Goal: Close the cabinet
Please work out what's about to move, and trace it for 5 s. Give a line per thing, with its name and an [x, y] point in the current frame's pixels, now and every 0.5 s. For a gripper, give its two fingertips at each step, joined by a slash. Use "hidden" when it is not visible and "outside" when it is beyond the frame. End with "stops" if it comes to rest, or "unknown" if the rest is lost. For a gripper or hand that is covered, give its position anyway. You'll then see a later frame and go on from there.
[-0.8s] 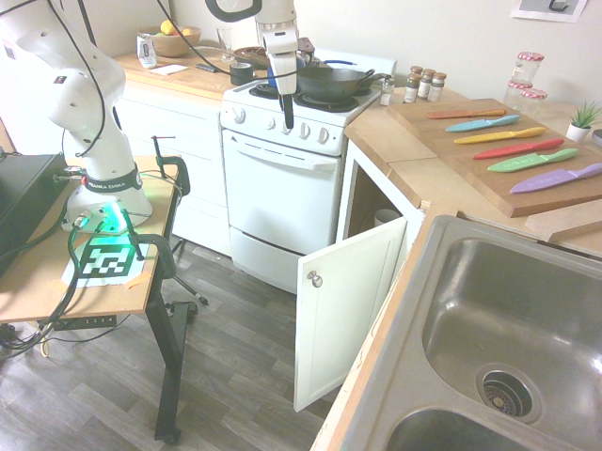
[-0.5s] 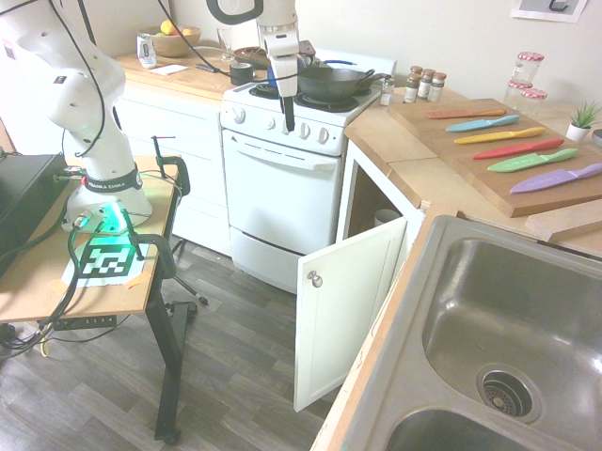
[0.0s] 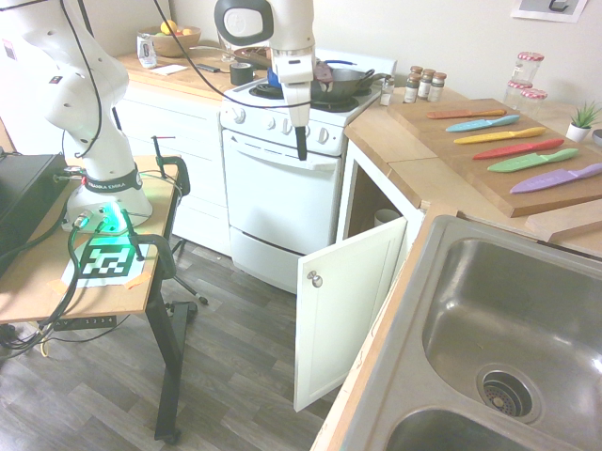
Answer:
gripper: [304, 157]/[302, 140] [330, 178]/[329, 157] [334, 220]/[334, 194] [347, 249]/[346, 221] [359, 273]/[354, 244] [362, 283]/[354, 254] [364, 289]/[355, 261] [367, 295]/[359, 266] [367, 292]/[360, 269] [365, 283]/[363, 273] [368, 269]/[368, 269]

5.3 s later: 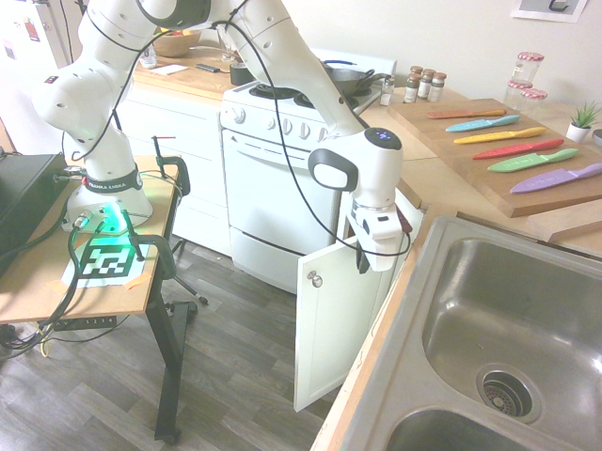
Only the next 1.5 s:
white cabinet door: [344, 314] [338, 303] [336, 289] [340, 277]
gripper: [362, 266]/[362, 266] [346, 249]/[346, 249] [339, 230]/[339, 230] [338, 218]/[338, 218]

